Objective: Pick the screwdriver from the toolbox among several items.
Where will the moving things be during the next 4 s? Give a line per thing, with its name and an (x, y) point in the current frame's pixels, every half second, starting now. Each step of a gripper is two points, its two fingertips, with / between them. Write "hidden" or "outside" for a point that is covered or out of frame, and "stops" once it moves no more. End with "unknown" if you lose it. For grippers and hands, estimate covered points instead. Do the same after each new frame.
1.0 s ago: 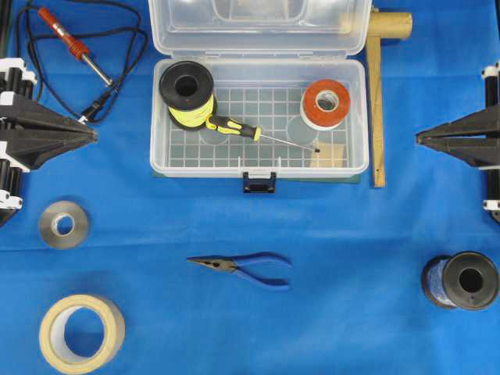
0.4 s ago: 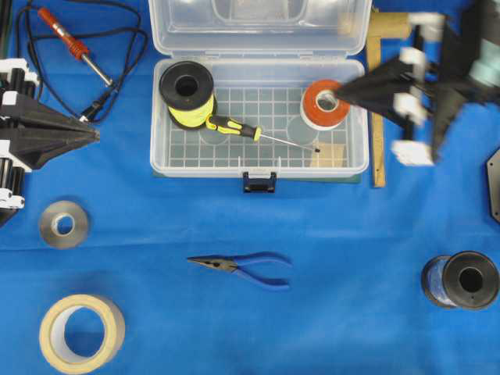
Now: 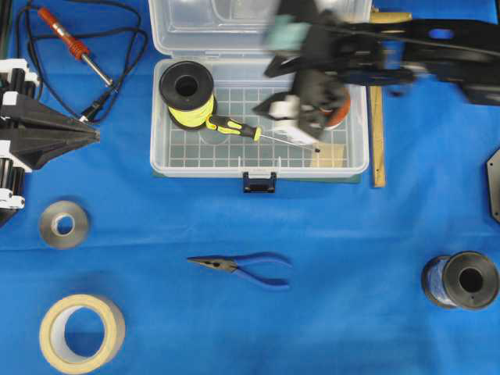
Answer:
yellow and black screwdriver: (262, 135) (262, 135) (263, 139) (266, 165) (250, 231) (243, 250) stops
robot's left gripper: (91, 134)/(91, 139) (92, 135)/(92, 140) (94, 128)/(94, 133) (94, 127)/(93, 132) (93, 126)/(93, 131) (94, 126)/(94, 131) (88, 127)/(88, 131) (84, 126)/(84, 131) (84, 128)/(84, 133)
robot's right gripper: (254, 111)/(272, 71) (233, 135)/(250, 104) (242, 134)/(249, 120) (246, 127)/(254, 110) (219, 235)/(226, 217) (215, 253)/(222, 236) (215, 256)/(230, 214) (302, 226)/(313, 173) (411, 190)/(418, 139)

